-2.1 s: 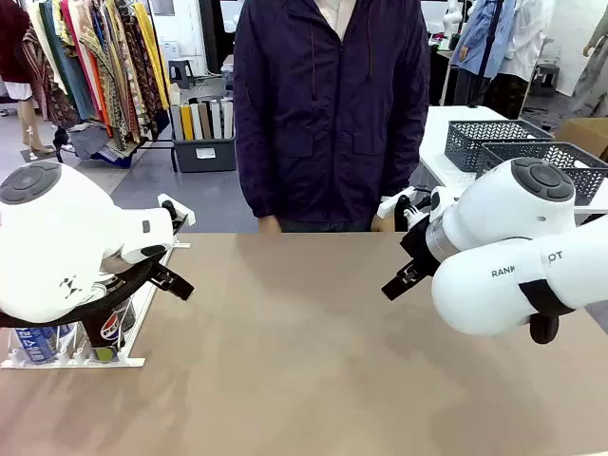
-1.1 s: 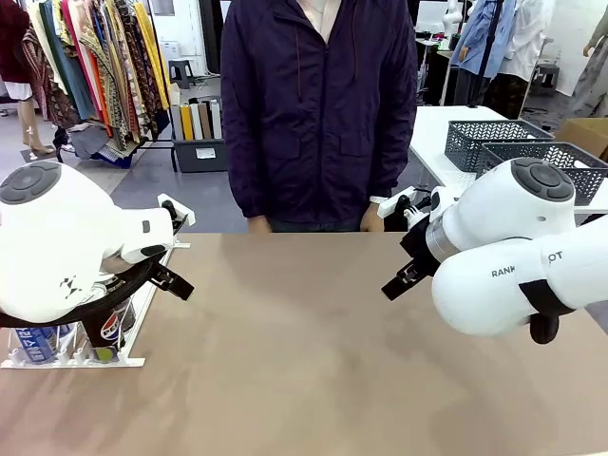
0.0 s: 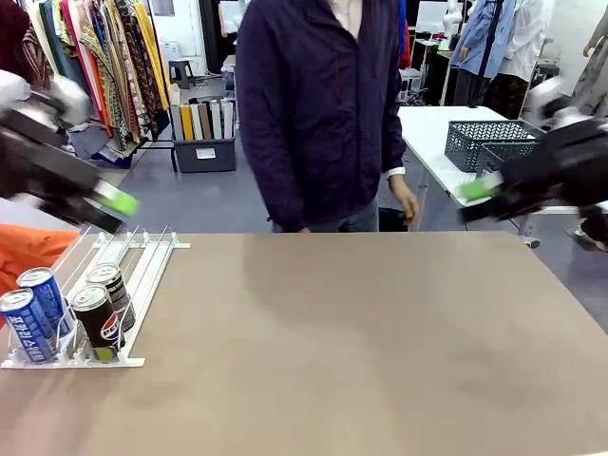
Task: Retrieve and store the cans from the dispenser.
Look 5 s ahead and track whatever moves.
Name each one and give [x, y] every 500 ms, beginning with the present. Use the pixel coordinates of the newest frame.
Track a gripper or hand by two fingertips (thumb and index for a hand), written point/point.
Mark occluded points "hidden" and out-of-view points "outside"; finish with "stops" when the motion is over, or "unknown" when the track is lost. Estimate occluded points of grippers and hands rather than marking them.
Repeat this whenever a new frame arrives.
gray plastic basket: [542, 174] [542, 174] [542, 174] [516, 223] [489, 267] [473, 289] stops
hand on the left: [312, 243]/[304, 256] [440, 211]/[444, 220] [523, 165]/[534, 180] [465, 184]/[470, 203] [418, 204]/[418, 228] [368, 223]/[363, 245] [287, 234]/[281, 248] [249, 240]/[244, 252] [245, 242]/[239, 254] [246, 244]/[240, 255] [256, 243]/[249, 254]
hand on the right: [408, 213]/[411, 224] [452, 171]/[459, 180] [492, 147]/[490, 156] [489, 175]/[495, 180] [483, 205]/[493, 206] [448, 228]/[457, 229] [378, 233]/[385, 242] [348, 236]/[355, 247] [348, 236]/[354, 248] [352, 236]/[359, 247] [359, 234]/[365, 246]
robot's left gripper: [146, 223]/[133, 237] outside outside outside outside outside outside [35, 286]/outside [43, 310]/outside [46, 315]/outside [37, 319]/[3, 322]
robot's right gripper: [452, 227]/[450, 205] [591, 211]/outside [593, 230]/outside [597, 229]/outside stops

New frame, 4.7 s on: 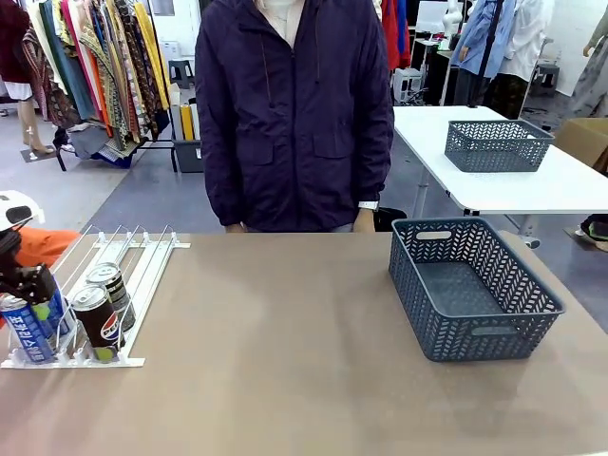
blue Pocari Sweat can: [29, 326] [20, 313] [10, 299] hidden hidden [169, 224] [218, 256] [300, 308] [294, 313] stops
blue Pocari Sweat can: [47, 302] [45, 306] [44, 310] [33, 322] stops
hand on the left: [247, 244]/[240, 256] [262, 242]/[255, 253] [276, 239]/[270, 251] [287, 237]/[280, 249] [291, 236]/[285, 247] [294, 236]/[287, 247] outside outside outside [317, 231]/[309, 237] [316, 238]/[297, 249]
hand on the right: [354, 236]/[361, 247] [361, 233]/[368, 245] [369, 231]/[375, 242] [379, 230]/[386, 242] [384, 229]/[390, 241] [386, 229]/[391, 241] [386, 229]/[392, 240] [388, 229]/[393, 240] [392, 230]/[398, 241] [403, 235]/[409, 246] [404, 238]/[409, 249]
robot's left gripper: [42, 317]/outside [37, 319]/[3, 322] [14, 291]/outside outside outside [59, 222]/[22, 219] [277, 254]/[251, 252] [309, 305]/[285, 295] [302, 315]/[279, 303] [310, 289]/[271, 272] [189, 213]/[154, 216]

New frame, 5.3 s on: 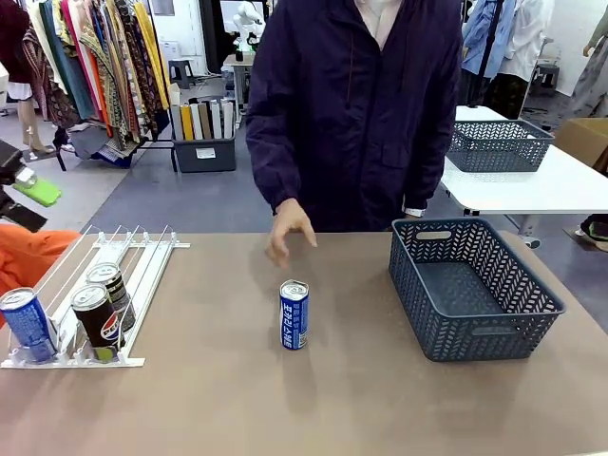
blue Pocari Sweat can: [295, 314] [306, 306] [376, 274] [457, 249] [462, 257] stops
hand on the left: [315, 245]/[285, 260] [329, 286]/[296, 305] [392, 255]/[390, 276] [460, 220]/[477, 244] [426, 229]/[438, 249] [342, 231]/[340, 244] [308, 234]/[302, 245] [311, 240]/[304, 251] [310, 235]/[303, 245] [303, 232]/[296, 242] [290, 236]/[283, 247]
hand on the right: [399, 238]/[405, 249] [388, 236]/[394, 247] [386, 234]/[391, 245] outside outside [414, 235]/[420, 246] [416, 237]/[421, 248] [420, 240]/[426, 251] [417, 238]/[422, 249] [411, 234]/[416, 246] [397, 237]/[403, 248]
robot's left gripper: [57, 200]/[45, 225] outside outside outside outside [20, 284]/outside [23, 281]/outside [38, 302]/outside [49, 316]/outside [48, 317]/outside [39, 321]/[6, 323]

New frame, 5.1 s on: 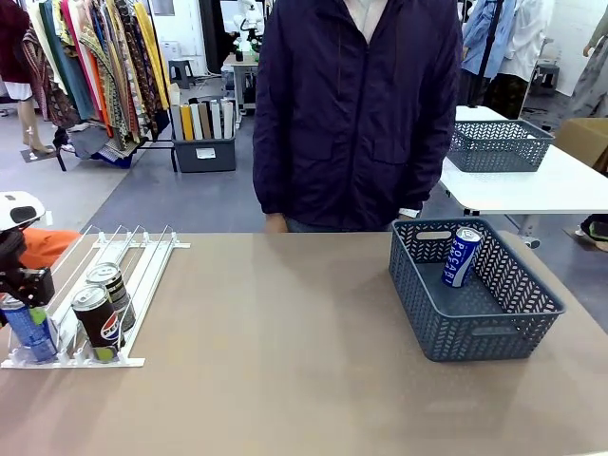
blue Pocari Sweat can: [30, 326] [20, 301] [9, 276] [20, 251] [63, 224] [142, 258] [222, 293] [301, 327] [303, 326] [304, 326] [344, 298]
hand on the left: [287, 237]/[280, 248] [285, 238]/[278, 249] [283, 239]/[277, 250] [282, 239]/[276, 251] [283, 239]/[276, 251] outside outside outside outside [302, 201]/[290, 217] [348, 209]/[336, 225]
hand on the right: [394, 237]/[400, 249] [393, 237]/[398, 248] [391, 236]/[397, 247] [391, 236]/[396, 247] [391, 236]/[397, 247] [391, 236]/[397, 247] [391, 236]/[396, 247] [390, 236]/[396, 247] [386, 235]/[391, 247] [381, 235]/[387, 247] outside
robot's left gripper: [38, 321]/[6, 323] [36, 304]/[2, 305] outside outside [60, 226]/[24, 222] [265, 251]/[240, 243] [318, 326]/[295, 314] [309, 329]/[286, 317] [313, 325]/[283, 309] [304, 248]/[260, 233] [101, 177]/[74, 198]

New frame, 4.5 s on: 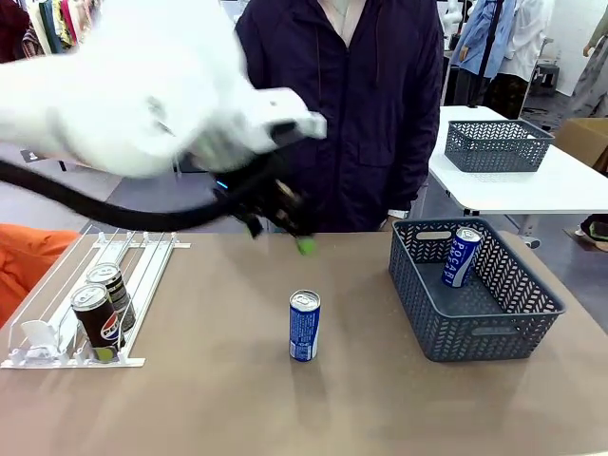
blue Pocari Sweat can: [462, 257] [462, 257] [462, 257] [462, 257] [462, 257] [462, 257] [462, 257] [462, 257] [462, 257] [464, 254] [500, 217]
blue Pocari Sweat can: [304, 326] [344, 298] [384, 269] [425, 241] [427, 253] [427, 256] [427, 256] [427, 256] [427, 256] [430, 253] [476, 221]
gray plastic basket: [474, 290] [474, 290] [474, 290] [474, 290] [474, 290] [474, 290] [474, 290] [474, 290] [474, 290] [478, 287] [526, 245]
hand on the left: [302, 201]/[290, 217] [348, 209]/[336, 225] [393, 217]/[382, 234] [439, 224]/[428, 242] [419, 212]/[414, 230] [338, 224]/[331, 235] [335, 223]/[329, 232] [356, 216]/[352, 226] [376, 209]/[374, 219] [405, 229]/[404, 254] [452, 202]/[466, 224]
hand on the right: [381, 235]/[387, 247] outside outside outside [403, 225]/[408, 235] [411, 227]/[417, 238] [428, 223]/[436, 232] [447, 217]/[457, 223] [465, 211]/[478, 215] [478, 225]/[494, 225] [493, 190]/[507, 185]
robot's left gripper: [304, 248]/[260, 233] [101, 177]/[74, 198] outside outside outside outside [101, 266]/[51, 278] [109, 272]/[56, 280] [105, 277]/[51, 280] [112, 299]/[60, 302] [119, 312]/[68, 315]

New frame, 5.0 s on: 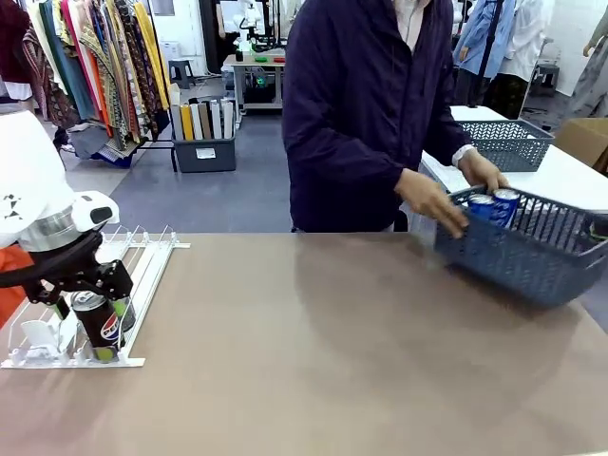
blue Pocari Sweat can: [500, 217] [507, 199] [515, 182] [520, 172] stops
blue Pocari Sweat can: [476, 221] [489, 200] [502, 178] [510, 165] stops
black Pepsi can: [99, 324] [96, 314] [92, 303] [73, 272] [49, 237] [57, 241] [194, 277] [295, 312] [309, 322] stops
gray and black Pepsi can: [112, 298] [112, 298] [112, 298] [107, 308] [98, 323] stops
gray plastic basket: [526, 245] [533, 218] [539, 191] [542, 175] stops
gray plastic basket: [498, 145] [498, 145] [498, 145] [498, 145] [498, 145] [498, 145] [498, 145] [498, 145] [497, 143] [493, 148] [487, 195]
hand on the left: [452, 202]/[466, 224] [464, 192]/[469, 211] [475, 182]/[471, 199] [420, 199]/[412, 212] [319, 231]/[312, 241] [307, 232]/[301, 242] [331, 235]/[324, 246] [395, 203]/[389, 216] [455, 158]/[451, 172] [471, 136]/[472, 147] [442, 162]/[441, 177]
hand on the right: [493, 190]/[507, 185] [485, 171]/[493, 176] [477, 153]/[478, 168] [447, 176]/[447, 193] [410, 229]/[416, 240] [418, 233]/[423, 244] [420, 230]/[426, 239] [429, 190]/[431, 200] [439, 154]/[438, 165] outside outside
robot's left gripper: [119, 312]/[68, 315] [115, 313]/[78, 315] [114, 313]/[80, 314] [90, 258]/[51, 257] [49, 217]/[8, 217] [63, 229]/[23, 226] [211, 256]/[182, 247] [325, 325]/[302, 306] [322, 324]/[300, 305] [323, 321]/[297, 301] [332, 300]/[295, 275]

